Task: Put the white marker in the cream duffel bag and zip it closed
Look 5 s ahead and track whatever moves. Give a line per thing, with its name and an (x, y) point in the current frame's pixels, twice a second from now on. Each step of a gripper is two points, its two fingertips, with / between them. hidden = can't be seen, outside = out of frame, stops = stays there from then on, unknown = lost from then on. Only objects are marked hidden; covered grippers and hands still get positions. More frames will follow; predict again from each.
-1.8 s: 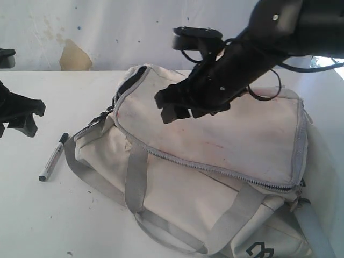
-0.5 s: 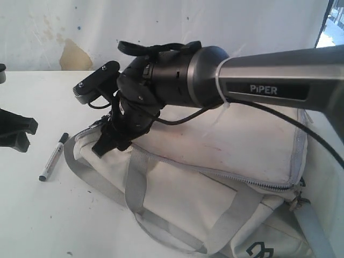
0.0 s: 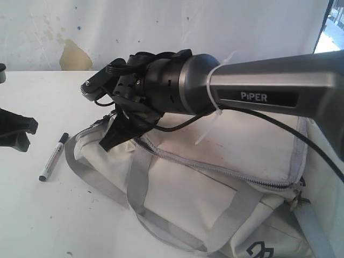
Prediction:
white marker: (54, 157) (54, 157) (54, 157) (54, 157) (54, 157) (54, 157) (54, 157) (50, 157) (44, 156) (44, 141) (78, 124)
cream duffel bag: (202, 164) (202, 164) (202, 162) (204, 159) (205, 154) stops
robot's left gripper: outside/(30, 148) outside/(31, 148) outside/(33, 147) outside/(34, 154) (3, 161)/(38, 158) (15, 164)/(48, 159) (26, 160)/(56, 157) (31, 161)/(60, 159) (42, 159)/(49, 158) (38, 149)/(45, 149) (73, 134)/(80, 134)
robot's right gripper: (135, 125)/(140, 121) (152, 105)/(153, 104) (202, 76)/(203, 75) (237, 63)/(238, 63) (231, 42)/(232, 42) (231, 42)/(232, 41) (231, 42)/(232, 41) (231, 42)/(232, 41) (231, 41)/(232, 41) (230, 41)/(231, 41) (229, 39)/(230, 38)

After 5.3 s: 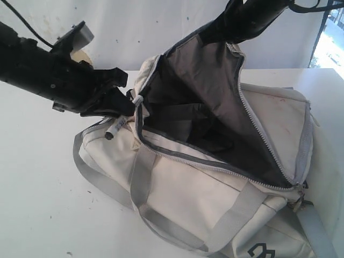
white marker: (126, 115) (158, 108) (170, 98) (177, 112) (164, 128) (164, 128) (162, 128) (161, 128) (160, 128) hidden hidden
cream duffel bag: (205, 154) (205, 154) (205, 154) (205, 154) (205, 154) (205, 154) (205, 156) (205, 160) (205, 162) stops
robot's left gripper: (126, 116)/(133, 114) (162, 109)/(167, 105) (173, 99)/(177, 93) (173, 110)/(188, 83) (172, 113)/(192, 82) (166, 110)/(185, 82) (109, 95)/(131, 78) (46, 93)/(72, 82) (6, 114)/(38, 111) (3, 130)/(34, 128) (5, 129)/(33, 127)
robot's right gripper: (229, 39)/(230, 38) (228, 38)/(229, 37) (228, 37)/(229, 37) (228, 37)/(229, 36) (228, 37)/(229, 37) (229, 38)/(230, 37) (226, 41)/(227, 41) (198, 58)/(199, 57) (165, 88)/(166, 87) (134, 141)/(148, 133) (159, 136)/(177, 127)

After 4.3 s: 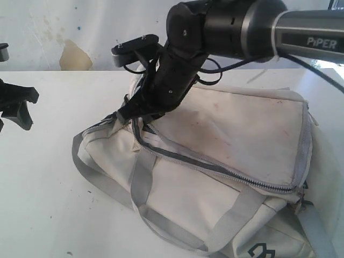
cream duffel bag: (205, 163) (205, 163) (205, 163) (205, 163) (205, 163) (204, 163) (204, 163) (195, 154) (190, 151) stops
robot's left gripper: (2, 129)/(34, 127) (3, 129)/(34, 127) (14, 126)/(42, 125) (55, 108)/(91, 113) (100, 115)/(136, 107) (117, 115)/(150, 107) (128, 110)/(144, 105) (130, 89)/(131, 88) (116, 77)/(123, 74) (92, 92)/(121, 86) (114, 112)/(140, 114)
robot's right gripper: (143, 121)/(150, 117) (138, 140)/(155, 130) (192, 116)/(213, 110) (278, 151)/(298, 150) (292, 130)/(327, 133) (287, 133)/(319, 137) (288, 139)/(301, 141) (277, 138)/(280, 139) (259, 129)/(261, 130) (265, 131)/(267, 132) (265, 131)/(267, 132)

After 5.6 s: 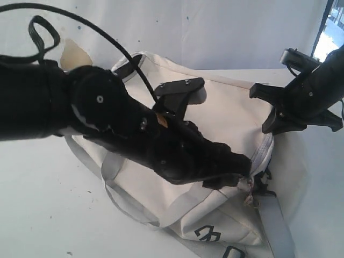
robot's left gripper: (206, 176)/(242, 181) (226, 200)/(262, 211) (238, 211)/(272, 223) (253, 217)/(287, 229) (237, 205)/(272, 218) (245, 189)/(281, 199) (245, 209)/(280, 216) (244, 195)/(275, 206) (259, 190)/(270, 194) (249, 193)/(250, 194) (233, 189)/(234, 190)

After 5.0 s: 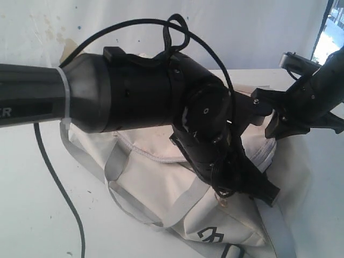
robot's left gripper: (233, 189)/(234, 190) (200, 185)/(201, 186) (168, 156)/(169, 157) (168, 163)/(169, 164) (165, 165)/(166, 166) (165, 165)/(166, 166) (161, 166)/(161, 167) (169, 157)/(170, 158) (176, 133)/(177, 133) (182, 121)/(182, 121) (169, 128)/(170, 128)
robot's right gripper: (268, 136)/(271, 137) (271, 138)/(274, 139) (273, 134)/(276, 134) (274, 133)/(276, 133) (270, 137)/(300, 134) (236, 162)/(250, 142) (207, 160)/(218, 135) (208, 159)/(218, 134) (201, 160)/(210, 133) (202, 165)/(212, 138) (210, 153)/(211, 151)

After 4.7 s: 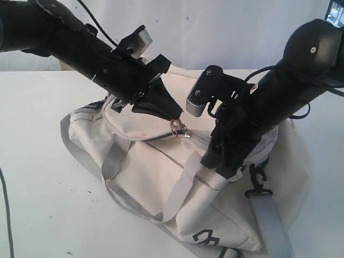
robot's left gripper: (181, 118)/(182, 118) (161, 131)/(162, 131) (119, 115)/(119, 115) (147, 123)/(155, 122) (163, 145)/(178, 146) (177, 147)/(198, 150) (183, 145)/(207, 149) (197, 146)/(212, 148) (206, 151)/(207, 151) (178, 143)/(179, 143) (184, 140)/(185, 140)
robot's right gripper: (203, 166)/(213, 140) (217, 151)/(218, 148) (231, 153)/(232, 150) (222, 145)/(223, 143) (221, 145)/(222, 143) (221, 145)/(222, 143) (220, 144)/(222, 142) (220, 143)/(221, 141) (220, 143)/(221, 141) (214, 140)/(216, 138) (215, 141)/(217, 139)

